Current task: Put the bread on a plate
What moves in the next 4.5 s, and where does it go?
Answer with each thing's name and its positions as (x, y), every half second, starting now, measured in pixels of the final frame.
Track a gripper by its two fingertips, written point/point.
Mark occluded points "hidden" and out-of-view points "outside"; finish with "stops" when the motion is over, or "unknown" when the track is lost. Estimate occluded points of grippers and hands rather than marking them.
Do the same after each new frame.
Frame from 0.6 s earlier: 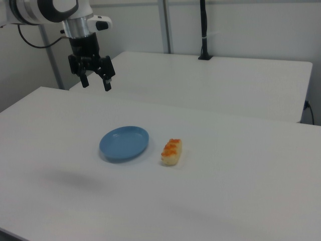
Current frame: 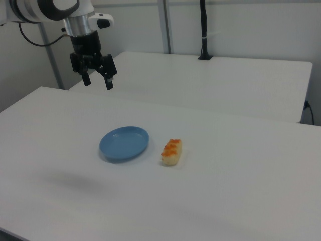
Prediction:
toasted bread roll: (172, 152) (172, 152) (172, 152) (172, 152) (172, 152) (172, 152) (170, 150) (154, 147) (138, 143) (121, 140)
gripper: (110, 89)/(90, 86) (111, 89)/(91, 86) (120, 92)/(100, 90) (155, 115)/(134, 112) (174, 144)/(152, 141) (186, 154)/(165, 151) (182, 156)/(168, 153) (175, 143)/(163, 140) (136, 137)/(124, 134) (129, 141)/(115, 138)

